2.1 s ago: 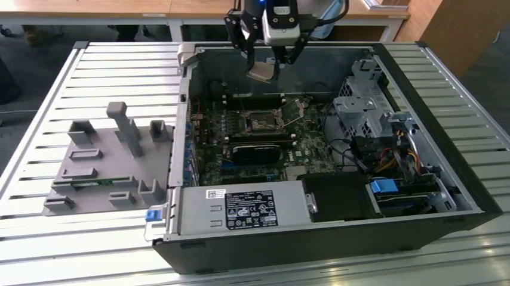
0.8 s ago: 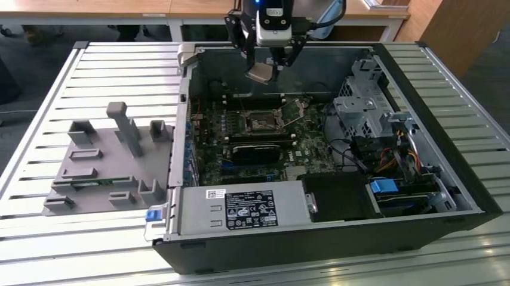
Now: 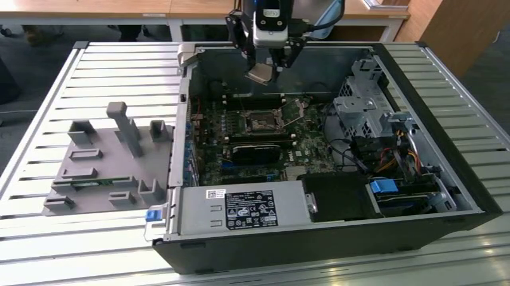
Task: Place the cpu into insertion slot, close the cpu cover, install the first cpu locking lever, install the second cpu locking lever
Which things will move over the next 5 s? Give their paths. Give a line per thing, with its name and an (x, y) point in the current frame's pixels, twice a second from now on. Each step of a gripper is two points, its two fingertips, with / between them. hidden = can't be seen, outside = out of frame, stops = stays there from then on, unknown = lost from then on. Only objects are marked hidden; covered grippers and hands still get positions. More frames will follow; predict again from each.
square silver CPU: (261, 74) (261, 75) (261, 75) (261, 76) (261, 77) (261, 78) (261, 79) (261, 80) (261, 81) stops
gripper: (273, 83)/(252, 74) (273, 83)/(253, 74) (273, 85)/(254, 74) (273, 86)/(255, 75) (273, 87)/(256, 75) (272, 88)/(257, 76) (272, 90)/(258, 76) (272, 92)/(259, 78) (271, 94)/(260, 80) stops

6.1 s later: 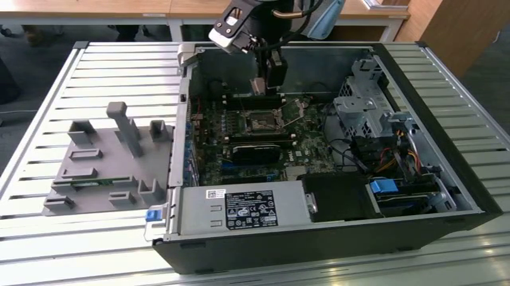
square silver CPU: (261, 86) (262, 87) (262, 88) (262, 90) (263, 91) (263, 92) (264, 93) (265, 94) (264, 96) stops
gripper: (269, 99)/(263, 83) (269, 100)/(264, 84) (268, 102)/(265, 86) (267, 104)/(264, 88) (267, 104)/(264, 89) (267, 105)/(264, 90) (268, 105)/(266, 90) (269, 107)/(265, 92) (269, 108)/(265, 93) (268, 109)/(265, 95) (267, 112)/(264, 97)

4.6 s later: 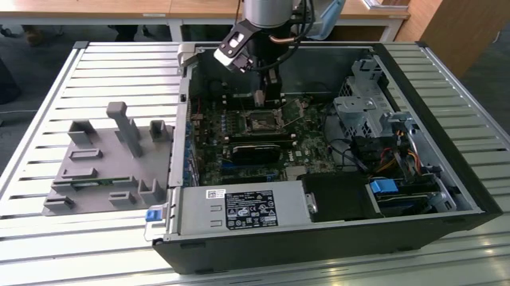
square silver CPU: (264, 98) (263, 100) (263, 101) (263, 102) (263, 104) (263, 105) (263, 107) (263, 110) (263, 112) stops
gripper: (268, 110)/(265, 95) (267, 112)/(264, 97) (267, 114)/(264, 99) (267, 115)/(264, 101) (267, 116)/(264, 101) (267, 117)/(264, 103) (267, 119)/(264, 105) (266, 122)/(263, 108) (266, 124)/(263, 110) stops

